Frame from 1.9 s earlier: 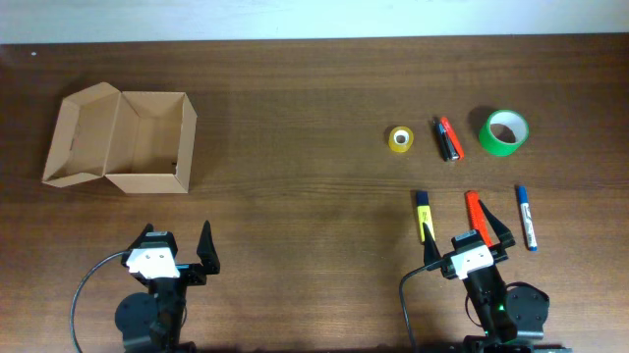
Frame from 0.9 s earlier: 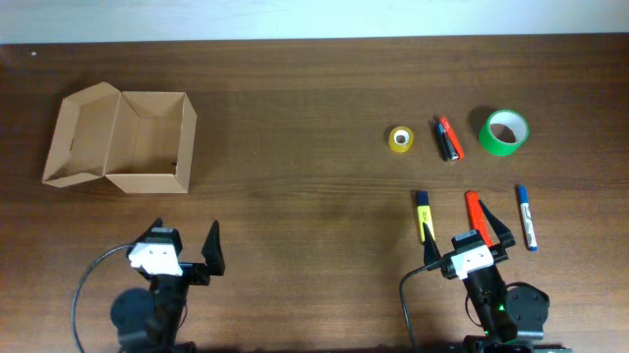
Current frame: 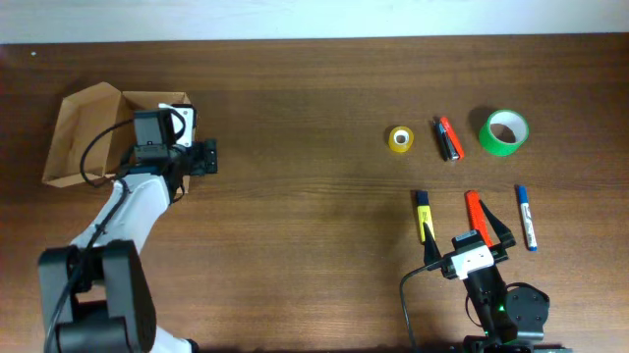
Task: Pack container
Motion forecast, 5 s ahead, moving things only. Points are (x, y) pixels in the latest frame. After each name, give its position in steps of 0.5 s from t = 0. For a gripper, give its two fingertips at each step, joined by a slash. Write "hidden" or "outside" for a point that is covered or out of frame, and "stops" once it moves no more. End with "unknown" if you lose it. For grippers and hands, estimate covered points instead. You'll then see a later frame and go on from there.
open cardboard box: (122, 139) (133, 133) (280, 112) (292, 145) (281, 146) stops
robot's left gripper: (174, 148)/(212, 149) (198, 142)/(198, 142) (291, 186)/(291, 186) (284, 198)/(285, 202) (273, 143)/(293, 185) (221, 190)/(259, 184) (238, 185)/(238, 185) (218, 183)/(256, 184) (152, 227)/(217, 239) stops
robot's right gripper: (427, 223)/(478, 202) (427, 223)/(478, 202) (427, 223)/(478, 202) (427, 223)/(477, 202) (427, 223)/(478, 202) (427, 223)/(478, 202) (427, 223)/(478, 202) (427, 223)/(478, 202) (427, 223)/(477, 202) (427, 223)/(477, 202) (433, 213)/(466, 212)

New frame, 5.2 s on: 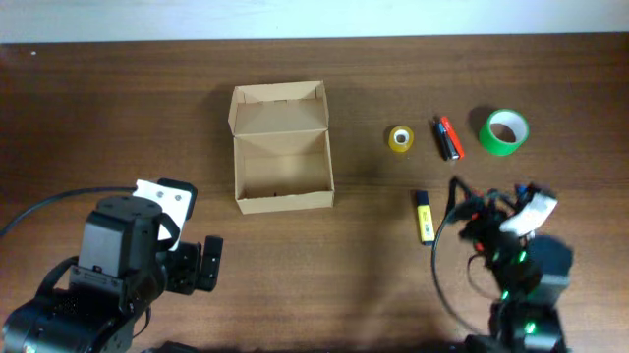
green tape roll: (503, 132) (503, 132) (503, 132) (454, 115) (406, 97) (354, 93) (291, 141) (261, 161) (268, 165) (279, 170) (280, 171)
robot's right gripper: (456, 178)/(491, 190) (533, 74)/(576, 97) (508, 114)/(544, 134) (517, 136)/(525, 140) (523, 98)/(523, 98) (348, 94)/(348, 93) (287, 150)/(287, 150) (281, 161)/(282, 161) (275, 156)/(288, 155) (291, 170)/(306, 168) (299, 168)/(299, 167)

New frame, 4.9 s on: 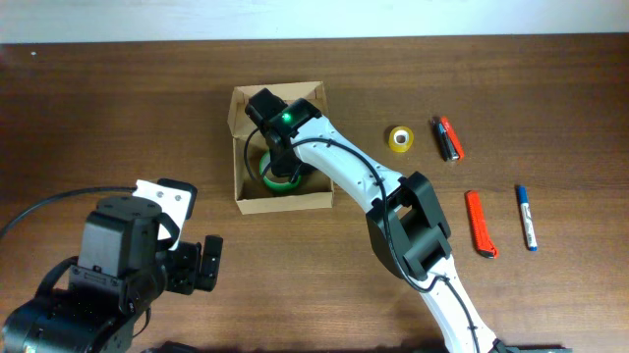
green tape roll: (281, 170) (275, 175) (258, 174) stops
robot's right gripper: (299, 167)/(300, 167) (292, 170)/(293, 169) (269, 169)/(281, 168) (291, 176)/(298, 174) (315, 171)/(320, 169) (346, 95)/(365, 94) (402, 91)/(450, 98) (378, 132)/(421, 135) (378, 134)/(418, 136) (378, 140)/(414, 142) (384, 142)/(405, 144)

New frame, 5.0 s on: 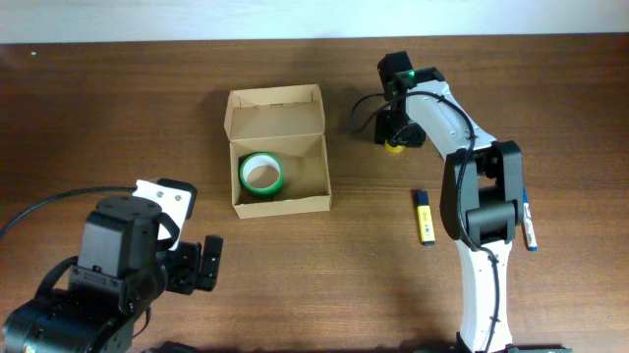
small yellow tape roll: (395, 140) (374, 124) (350, 117) (313, 143) (275, 170) (260, 180) stops
robot's right gripper: (384, 142)/(405, 144) (389, 145)/(405, 146) (320, 122)/(335, 119) (272, 168)/(285, 164) (273, 176)/(286, 171) (384, 93)/(431, 94) (442, 74)/(490, 78) (434, 124)/(479, 121) (431, 143)/(471, 140) (432, 149)/(472, 146) (433, 154)/(472, 149)

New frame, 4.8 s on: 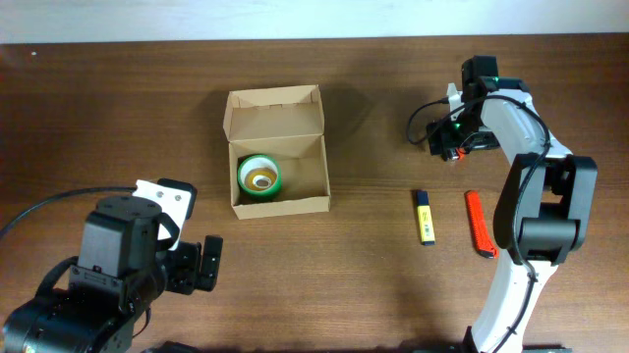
open cardboard box: (277, 152) (277, 152) (277, 152) (277, 152) (277, 152) (277, 152) (277, 152) (284, 155) (292, 155) stops
green tape roll: (259, 176) (259, 176) (259, 176) (259, 176) (259, 176) (259, 176) (259, 176) (265, 179) (273, 181) stops
small yellow tape roll: (260, 180) (260, 180) (260, 180) (260, 180) (260, 180) (260, 180) (260, 180) (266, 183) (275, 184) stops
red and black stapler: (448, 139) (448, 139) (450, 140) (430, 126) (362, 92) hidden hidden hidden hidden hidden (319, 182)
robot's right gripper: (433, 150)/(472, 146) (434, 155)/(465, 152) (446, 154)/(454, 153) (444, 153)/(447, 153) (363, 120)/(367, 119) (316, 185)/(319, 184) (310, 183)/(313, 182) (316, 190)/(319, 190) (306, 189)/(328, 188) (298, 159)/(319, 158) (396, 132)/(423, 132)

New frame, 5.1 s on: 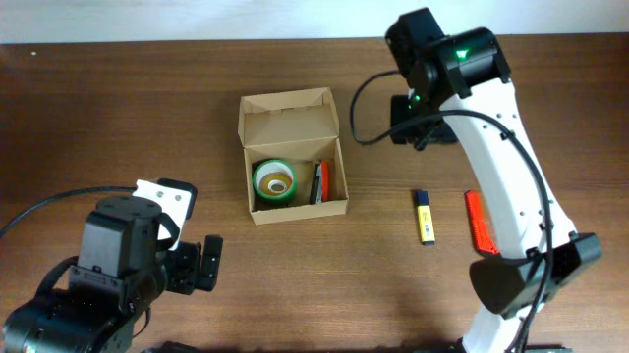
yellow highlighter with dark blue cap: (425, 218) (425, 218) (425, 218) (425, 218) (423, 218) (422, 218) (390, 203) (350, 185) (325, 175) (331, 173) (333, 175)
robot's right gripper: (406, 139)/(432, 139) (420, 204)/(447, 205) (409, 216)/(435, 216) (411, 216)/(434, 217) (415, 215)/(429, 216) (419, 215)/(426, 215) (418, 209)/(425, 210) (330, 161)/(336, 160) (320, 168)/(325, 167) (331, 158)/(335, 157) (332, 170)/(337, 169)

